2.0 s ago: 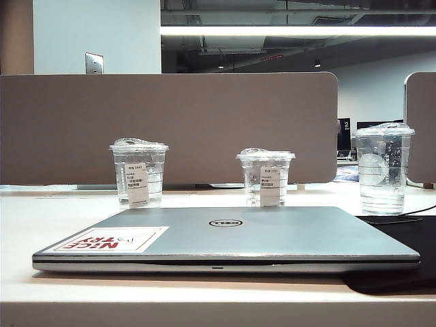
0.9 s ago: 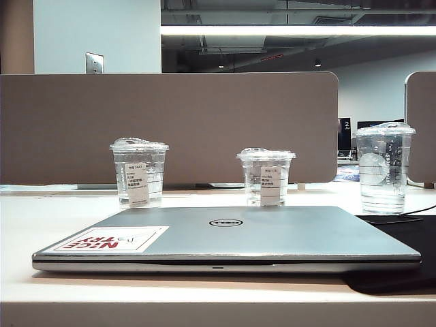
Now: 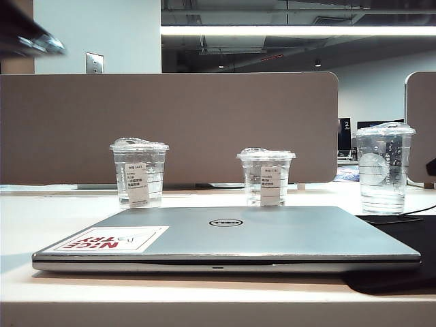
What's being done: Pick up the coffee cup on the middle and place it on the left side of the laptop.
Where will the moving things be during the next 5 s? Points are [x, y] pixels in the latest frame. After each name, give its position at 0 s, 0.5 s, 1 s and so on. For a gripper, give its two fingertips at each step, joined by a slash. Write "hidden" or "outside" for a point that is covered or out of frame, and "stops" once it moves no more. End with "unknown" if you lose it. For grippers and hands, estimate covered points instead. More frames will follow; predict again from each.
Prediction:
short clear lidded coffee cup with label: [266, 178] [266, 178] [266, 178] [266, 178] [267, 178] [268, 178] [268, 178] [268, 178] [269, 178] [270, 169] [273, 153]
robot's left gripper: [73, 52]/[74, 50] [183, 120]/[199, 112] [216, 174]/[244, 170] [227, 181]/[257, 177] [245, 186]/[275, 187] [252, 189]/[286, 193] [255, 183]/[290, 183] [261, 187]/[297, 187] [264, 187]/[292, 187] [268, 184]/[287, 184] [271, 158]/[291, 158]

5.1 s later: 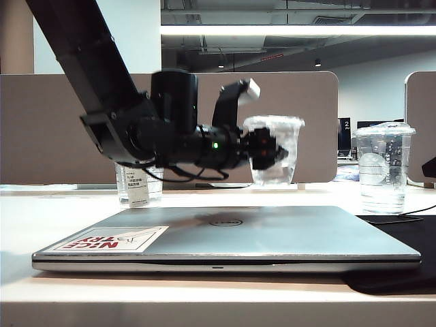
short clear lidded coffee cup with label: [273, 151] [251, 111] [217, 87] [143, 107] [70, 135] [54, 164] [56, 187] [54, 193] stops
robot's left gripper: [271, 151]/[291, 151] [250, 111]/[269, 109] [216, 91]/[236, 88] [134, 106]/[158, 105] [67, 132]/[93, 134] [50, 164]/[73, 166] [54, 186]/[77, 188] [48, 198]/[82, 201] [30, 210]/[71, 214] [13, 179]/[56, 184] [10, 171]/[53, 175]
robot's right gripper: outside outside outside outside outside outside outside outside outside outside [421, 130]/[421, 130]

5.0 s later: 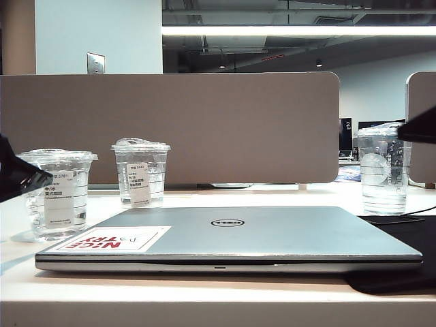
robot's left gripper: [10, 171]/[53, 175] [22, 126]/[25, 127] outside outside outside outside outside outside stops
robot's right gripper: [420, 130]/[420, 130] [399, 103]/[399, 103] [430, 92]/[430, 92] outside outside outside outside outside outside outside outside

